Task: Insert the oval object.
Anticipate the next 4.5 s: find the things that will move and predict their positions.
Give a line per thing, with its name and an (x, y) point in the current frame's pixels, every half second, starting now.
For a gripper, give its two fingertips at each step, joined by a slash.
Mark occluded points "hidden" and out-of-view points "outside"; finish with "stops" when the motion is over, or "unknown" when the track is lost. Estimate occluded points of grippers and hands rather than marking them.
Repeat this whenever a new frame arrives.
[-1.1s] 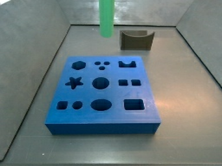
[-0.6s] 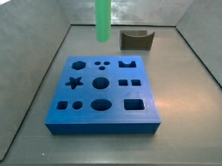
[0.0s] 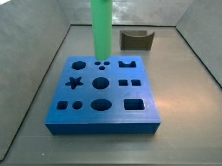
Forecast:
green oval peg: (102, 26) (101, 40) (100, 54) (99, 63) (101, 70) (101, 73) (101, 74) (97, 76) (94, 79) (93, 85)
blue board with shaped holes: (103, 93) (103, 93) (103, 93) (103, 93) (103, 93) (103, 93) (103, 93) (101, 92) (99, 91) (97, 91)
gripper: outside (103, 22)/(92, 14) (98, 45)/(95, 34) (93, 58)/(97, 46) (94, 63)/(98, 50) (93, 67)/(97, 54) (94, 68)/(99, 55) (90, 71)/(95, 58) (86, 79)/(91, 66) (86, 88)/(92, 74)

